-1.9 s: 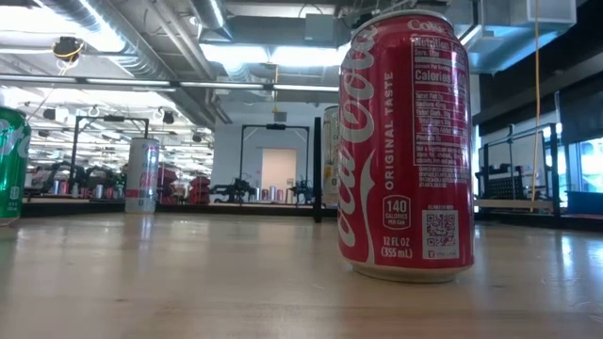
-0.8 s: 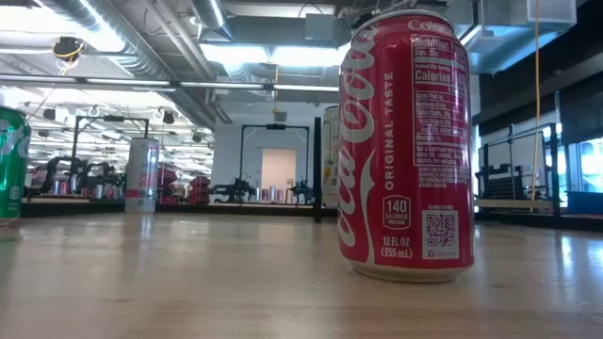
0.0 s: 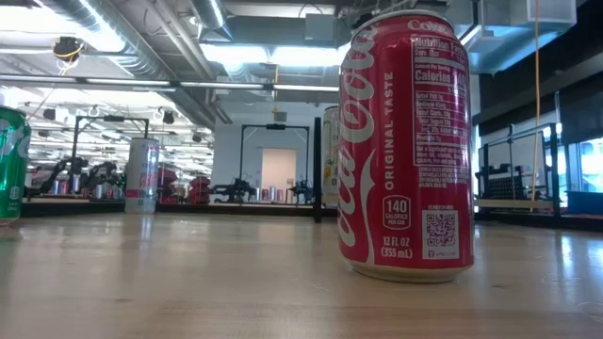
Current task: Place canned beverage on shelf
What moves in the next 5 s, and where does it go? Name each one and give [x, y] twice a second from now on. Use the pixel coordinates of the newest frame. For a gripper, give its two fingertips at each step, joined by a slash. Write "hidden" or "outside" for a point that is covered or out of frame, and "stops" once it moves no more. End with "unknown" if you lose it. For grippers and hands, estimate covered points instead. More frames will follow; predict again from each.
red Coca-Cola can: hidden hidden hidden hidden hidden [500, 178] [472, 177] [457, 178] stops
robot's right gripper: outside outside outside outside [555, 127]/[540, 130] [514, 154]/[504, 156] [501, 109]/[491, 121] [443, 101]/[450, 121] [442, 123]/[454, 138] [438, 133]/[447, 144] [428, 104]/[436, 124]

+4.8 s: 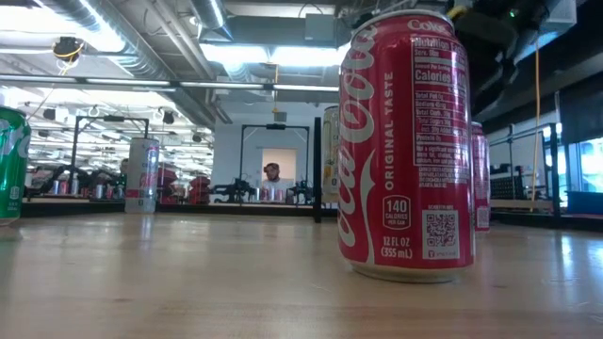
red Coca-Cola can: [461, 178] [460, 178] [459, 178] [456, 170] [449, 139] hidden hidden hidden hidden hidden hidden
robot's left gripper: outside outside outside outside outside outside outside [243, 3]/outside [245, 2]/outside outside [131, 54]/[144, 15]
robot's right gripper: [432, 116]/[441, 131] [435, 110]/[442, 127] [448, 149]/[453, 158] [451, 148]/[454, 154] [447, 104]/[443, 112] [443, 113]/[440, 121] [433, 141]/[432, 146] [424, 147]/[424, 152] [430, 131]/[431, 136] [414, 9]/[408, 39] outside

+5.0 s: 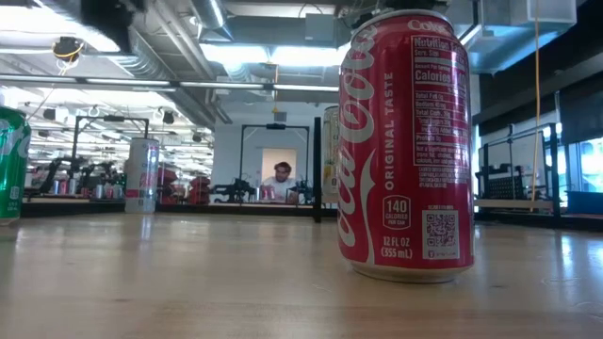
green Sprite can: [3, 166] [3, 166] [3, 166] [3, 165] [15, 154] [92, 112] [224, 121] [257, 141] [289, 160] [309, 172] [309, 172]
robot's left gripper: [131, 54]/[144, 15] [57, 73]/[36, 45] [20, 102]/outside [12, 134]/outside [4, 140]/outside [103, 91]/[89, 69] [236, 109]/[240, 91] [294, 148]/[308, 133] [295, 137]/[314, 109] [259, 62]/[258, 24] [264, 122]/[275, 91]
robot's right gripper: outside outside/[356, 12] outside outside outside [450, 28]/[432, 60] [473, 107]/[458, 124] [479, 139]/[467, 152] [467, 128]/[457, 145] [421, 65]/[412, 99] [358, 58]/[349, 89]

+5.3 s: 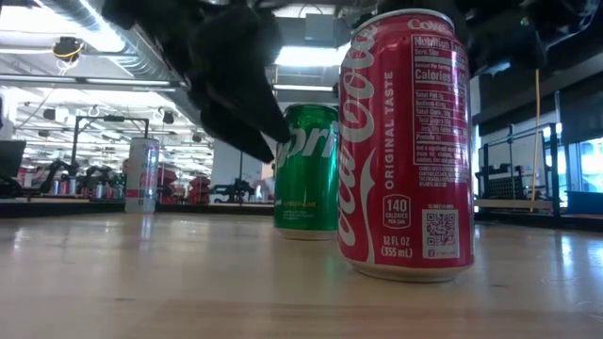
green Sprite can: [309, 172] [298, 172] [301, 173] [351, 114] hidden hidden hidden hidden hidden hidden hidden
robot's left gripper: [271, 162]/[285, 143] [285, 161]/[297, 139] [273, 132]/[283, 105] [259, 87]/[269, 54] [260, 87]/[271, 51] [261, 87]/[272, 51] [261, 87]/[272, 53] [261, 87]/[272, 53] [261, 87]/[272, 53] [261, 87]/[272, 53] [265, 79]/[275, 30]
robot's right gripper: [330, 87]/[328, 113] [285, 118]/[291, 138] [291, 127]/[298, 141] [338, 72]/[341, 87] [388, 78]/[392, 89] [385, 105]/[392, 114] [377, 131]/[386, 136] [375, 135]/[385, 139] [376, 137]/[391, 140] [380, 115]/[395, 119] [398, 42]/[400, 68]

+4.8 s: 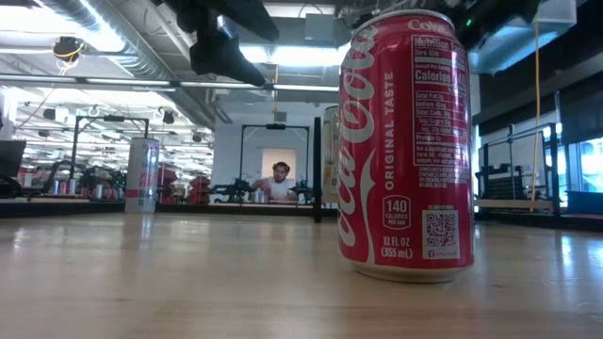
red Star Wars Coca-Cola can: [406, 148] [406, 148] [406, 148] [407, 147] [403, 147] [379, 152] [383, 153] [383, 155] [380, 157] [386, 147] [433, 104]
robot's left gripper: [263, 84]/[275, 42] [257, 70]/[268, 5] [268, 104]/[281, 34] [290, 143]/[318, 96] [308, 165]/[338, 109] [299, 164]/[323, 99] [303, 157]/[331, 107] [283, 157]/[295, 80] [266, 152]/[269, 59] [256, 159]/[264, 62] [224, 84]/outside
robot's right gripper: [390, 76]/[399, 92] [415, 8]/[401, 48] outside/[439, 63] [526, 24]/[471, 123] [457, 89]/[439, 159] [452, 108]/[439, 164] [461, 94]/[443, 154] outside/[403, 75] [353, 54]/[364, 111] [343, 84]/[358, 118] [409, 47]/[417, 68]

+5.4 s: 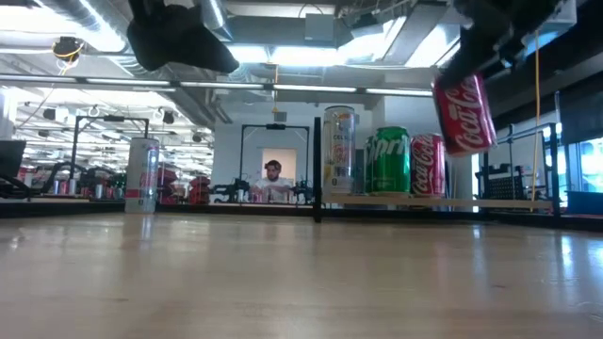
red Star Wars Coca-Cola can: [464, 111] [450, 135] [446, 148] [441, 158] [437, 163] stops
robot's left gripper: [235, 70]/outside [252, 83]/[261, 1] [251, 83]/outside [251, 83]/outside [246, 83]/outside [248, 89]/[261, 4] [212, 69]/[240, 49] [154, 91]/[183, 94] [141, 121]/[168, 129] [135, 137]/[161, 148] [140, 147]/[162, 153]
robot's right gripper: [438, 81]/[450, 87] [433, 105]/[447, 115] [429, 128]/[445, 137] [422, 136]/[439, 144] [410, 124]/[433, 135] [399, 44]/[411, 69] [399, 35]/[406, 62] [393, 53]/[400, 70] [380, 75]/[388, 89] stops

